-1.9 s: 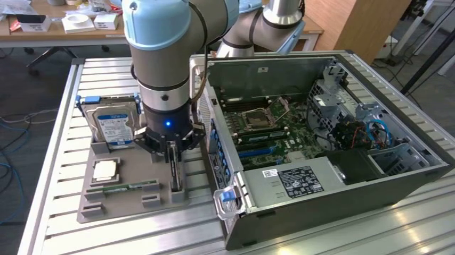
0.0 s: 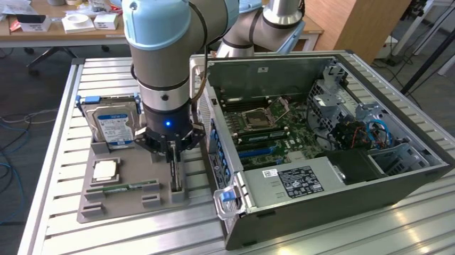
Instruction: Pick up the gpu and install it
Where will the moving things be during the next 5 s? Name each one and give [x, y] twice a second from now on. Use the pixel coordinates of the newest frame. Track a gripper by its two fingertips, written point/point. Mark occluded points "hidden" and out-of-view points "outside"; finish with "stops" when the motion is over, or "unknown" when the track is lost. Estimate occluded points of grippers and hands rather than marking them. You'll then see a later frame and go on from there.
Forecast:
graphics card with black fan: [175, 164] [175, 164] [175, 163] [175, 162] [174, 159] [173, 155] [172, 149] [172, 142] [171, 136] [170, 130] [170, 122]
gripper: [177, 159]/[169, 160] [177, 159]/[169, 160] [177, 159]/[169, 160] [177, 158]/[169, 159] [176, 155]/[169, 156] [176, 150]/[168, 151] [175, 144]/[167, 145] [175, 138]/[167, 139] [175, 132]/[166, 133] [174, 125]/[165, 126] [174, 118]/[164, 119]

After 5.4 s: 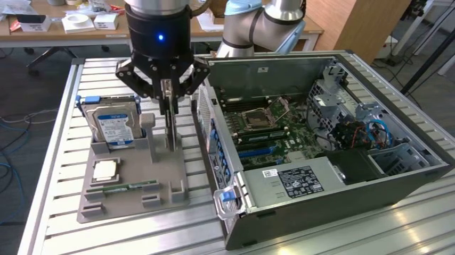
graphics card with black fan: [169, 115] [169, 105] [168, 97] [168, 90] [167, 83] [167, 80] [168, 79] [173, 78] [180, 77] [188, 76] [197, 76]
gripper: [173, 112]/[164, 112] [173, 102]/[163, 103] [172, 93]/[162, 94] [172, 86]/[161, 86] [171, 80]/[160, 80] [171, 75]/[160, 75] [171, 74]/[160, 75] [175, 74]/[164, 75] [182, 74]/[172, 74] [189, 73]/[178, 73] [198, 72]/[188, 73]

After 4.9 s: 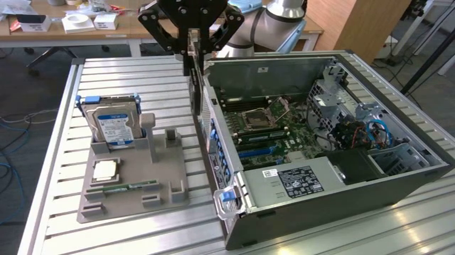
graphics card with black fan: [195, 76] [206, 75] [218, 74] [230, 73] [242, 72] [252, 72] [263, 71] [272, 71] [281, 70] [291, 70] [300, 69]
gripper: [197, 73]/[186, 73] [206, 72]/[195, 72] [219, 71]/[210, 71] [230, 70]/[220, 71] [239, 70]/[230, 70] [249, 69]/[240, 69] [259, 68]/[250, 69] [269, 68]/[260, 68] [278, 67]/[270, 67] [288, 66]/[279, 66] [298, 66]/[290, 66]

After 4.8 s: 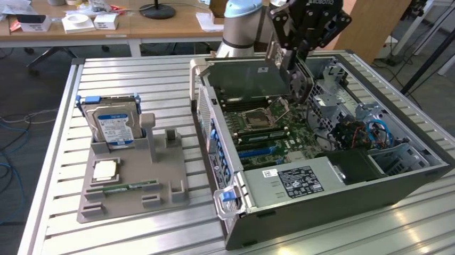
graphics card with black fan: [296, 69] [305, 69] [312, 69] [314, 68] stops
gripper: [294, 66]/[286, 66] [305, 65]/[297, 65] [313, 64]/[305, 65] [314, 64]/[306, 65] stops

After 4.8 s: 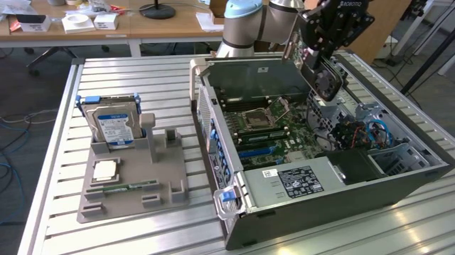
graphics card with black fan: [317, 68] [316, 68] [315, 68] [314, 68] [312, 68] [311, 68] [309, 69] [308, 69] stops

